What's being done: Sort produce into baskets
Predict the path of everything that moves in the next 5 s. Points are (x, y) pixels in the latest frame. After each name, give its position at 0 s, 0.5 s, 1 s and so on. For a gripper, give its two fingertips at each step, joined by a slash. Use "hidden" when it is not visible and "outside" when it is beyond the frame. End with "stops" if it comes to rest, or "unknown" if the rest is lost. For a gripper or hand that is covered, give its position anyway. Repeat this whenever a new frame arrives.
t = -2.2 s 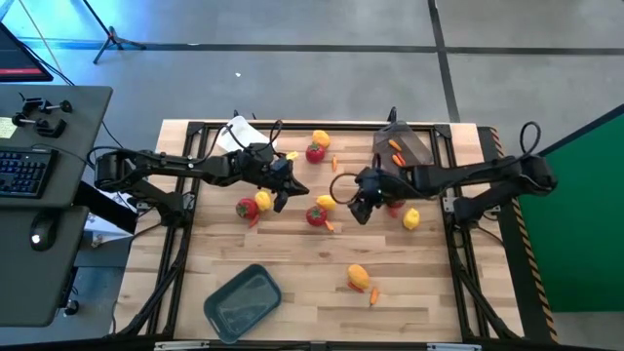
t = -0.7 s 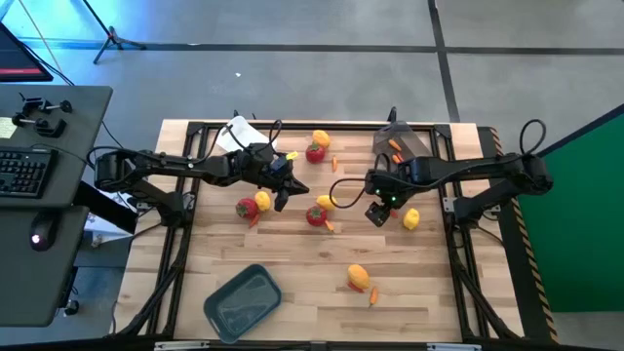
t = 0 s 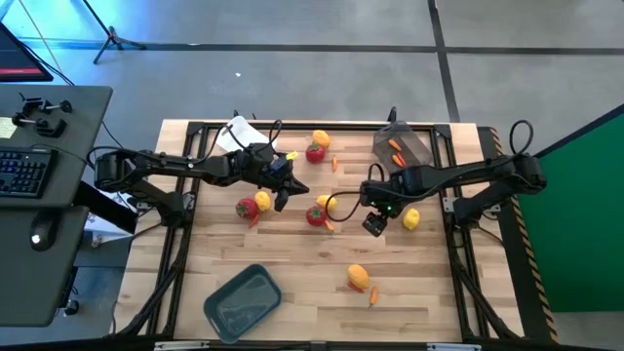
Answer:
red chili pepper: (355, 287) (355, 287) (355, 287) (355, 287) (355, 287) (355, 287) (355, 287) hidden (355, 285) hidden (340, 270)
robot's right gripper: (373, 223)/(382, 212) (355, 231)/(360, 217) (346, 250)/(352, 236) (365, 243)/(373, 230) (363, 283)/(374, 273) (379, 306)/(394, 305) (355, 308)/(368, 302) (349, 292)/(360, 283) (352, 289)/(360, 280) (354, 290)/(357, 286) (340, 299)/(340, 299)

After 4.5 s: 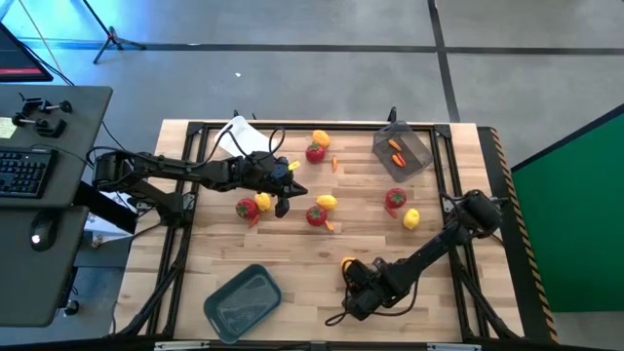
red chili pepper: hidden (340, 270) (343, 226) (379, 176) (396, 156) (400, 155) (404, 155) hidden hidden hidden (404, 155)
robot's left gripper: (307, 192)/(307, 192) (307, 192)/(307, 192) (307, 192)/(307, 192) (305, 178)/(305, 178) (303, 174)/(303, 174) (299, 174)/(299, 174) (298, 168)/(298, 168) (297, 175)/(297, 175) stops
robot's right gripper: (354, 290)/(357, 286) (340, 299)/(340, 299) (357, 222)/(357, 222) (394, 154)/(394, 154) (405, 154)/(405, 154) (400, 150)/(407, 148) (352, 155)/(361, 151) (335, 160)/(345, 158) (332, 165)/(342, 163) (337, 167)/(338, 167) (373, 146)/(373, 146)

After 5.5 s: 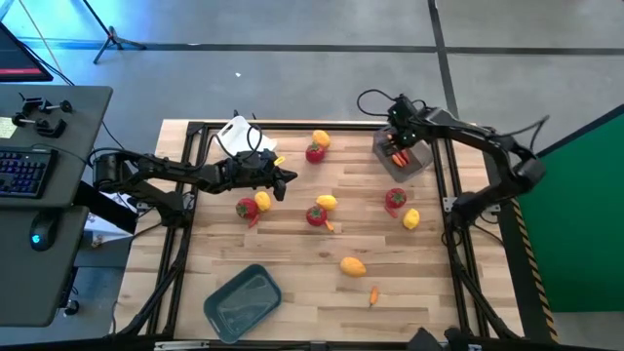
robot's right gripper: (397, 143)/(397, 143) (390, 148)/(392, 148) (389, 147)/(397, 144) (389, 176)/(396, 172) (386, 203)/(395, 197) (379, 214)/(389, 204) (371, 208)/(380, 197) (377, 207)/(384, 194) (374, 212)/(378, 198) (376, 216)/(378, 202) (381, 212)/(383, 198)

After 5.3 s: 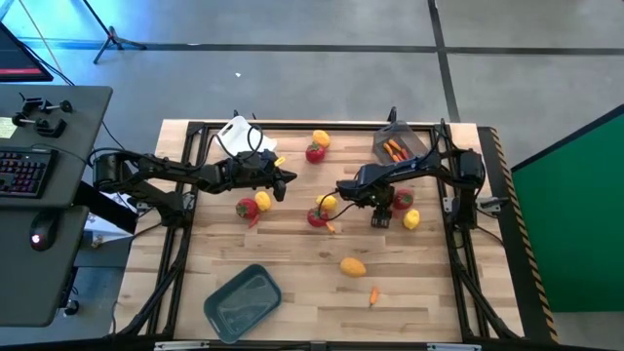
robot's left gripper: (297, 176)/(297, 176) (297, 177)/(297, 177) (297, 177)/(297, 177) (297, 177)/(297, 177) (297, 177)/(297, 177) (297, 177)/(297, 177) (297, 178)/(297, 178) (297, 177)/(297, 177) (300, 184)/(300, 184) (297, 189)/(297, 189) (279, 202)/(279, 202)
robot's right gripper: (388, 215)/(390, 203) (390, 218)/(391, 209) (392, 216)/(392, 216) (390, 215)/(390, 215) (387, 181)/(387, 181) (392, 146)/(392, 146) (390, 150)/(391, 149) (388, 152)/(394, 148) (390, 134)/(391, 133) (356, 151)/(356, 151) (353, 162)/(353, 162)

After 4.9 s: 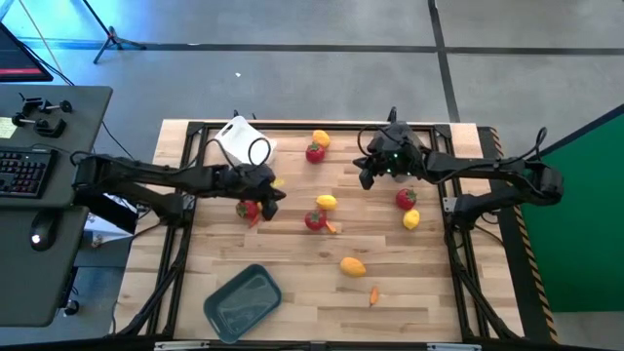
small orange carrot: (331, 227) (331, 227) (331, 227) (331, 227) (331, 227) (331, 227) hidden hidden hidden (392, 145) (393, 150)
robot's left gripper: (285, 196)/(285, 196) (258, 219)/(258, 219) (250, 233)/(250, 233) (258, 239)/(258, 239) (262, 230)/(262, 230) (263, 226)/(263, 226) (265, 216)/(265, 216) (276, 198)/(276, 198) (276, 195)/(276, 195) (270, 203)/(270, 203) (259, 222)/(260, 223)
robot's right gripper: (353, 162)/(353, 162) (353, 162)/(353, 162) (354, 163)/(354, 163) (347, 206)/(347, 204) (336, 234)/(341, 223) (326, 238)/(332, 229) (334, 236)/(334, 235) (364, 202)/(364, 202) (385, 161)/(385, 161) (393, 154)/(394, 154) (395, 152)/(400, 148)

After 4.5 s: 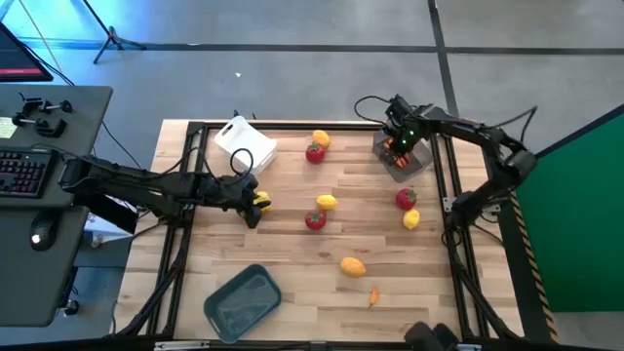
red chili pepper: hidden hidden (254, 220) (254, 220) (254, 220) (254, 220) (257, 225) (266, 220) (281, 195) (294, 163) (309, 151)
robot's left gripper: (270, 203)/(270, 203) (259, 222)/(260, 223) (253, 230)/(253, 230) (245, 230)/(246, 230) (244, 227)/(250, 230) (247, 225)/(251, 227) (253, 230)/(253, 230) (263, 230)/(263, 230) (278, 204)/(278, 204) (289, 164)/(289, 164) (311, 157)/(311, 157)
robot's right gripper: (393, 154)/(394, 154) (395, 152)/(400, 148) (398, 145)/(405, 138) (399, 142)/(407, 135) (400, 142)/(407, 136) (400, 142)/(407, 136) (400, 143)/(407, 136) (385, 148)/(391, 143) (341, 144)/(342, 139) (328, 147)/(326, 141) (324, 146)/(324, 139)

